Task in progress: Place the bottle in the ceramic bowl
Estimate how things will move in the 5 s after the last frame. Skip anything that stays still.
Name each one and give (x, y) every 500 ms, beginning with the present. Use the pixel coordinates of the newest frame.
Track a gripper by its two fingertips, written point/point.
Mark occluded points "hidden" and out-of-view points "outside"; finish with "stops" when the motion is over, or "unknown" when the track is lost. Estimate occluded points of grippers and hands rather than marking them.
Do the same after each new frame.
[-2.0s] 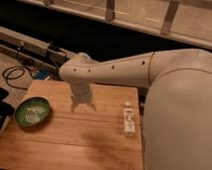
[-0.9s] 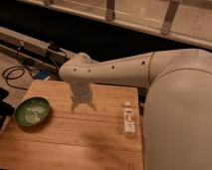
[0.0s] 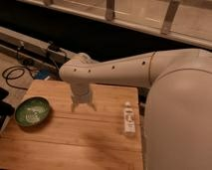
clear plastic bottle with white label: (129, 120) (129, 120) (129, 120) (129, 120) (129, 120) (129, 120) (129, 120) (129, 120) (129, 120) (122, 111) (116, 103)
robot's right gripper: (74, 112)/(95, 110) (88, 106)/(109, 105) (104, 106)/(124, 106) (105, 106)/(125, 106) (118, 108)/(136, 110) (120, 113)/(138, 115) (118, 115)/(136, 118) (117, 121)/(135, 123) (121, 124)/(131, 125) (126, 121)/(127, 121) (117, 108)/(118, 108)

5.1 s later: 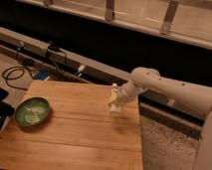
clear plastic bottle with white label: (115, 101) (97, 93) (98, 94) (90, 92) (70, 91) (54, 93) (49, 95) (45, 93) (39, 95) (34, 100) (31, 102)
robot's right gripper: (113, 106)/(114, 106) (96, 98)/(97, 98) (97, 98)/(98, 98) (91, 98)/(93, 98) (70, 96)/(71, 96) (52, 100)/(53, 100) (51, 101)/(52, 101) (48, 100)/(49, 99) (41, 100)/(42, 99) (36, 106)/(37, 106) (34, 108)/(37, 107)

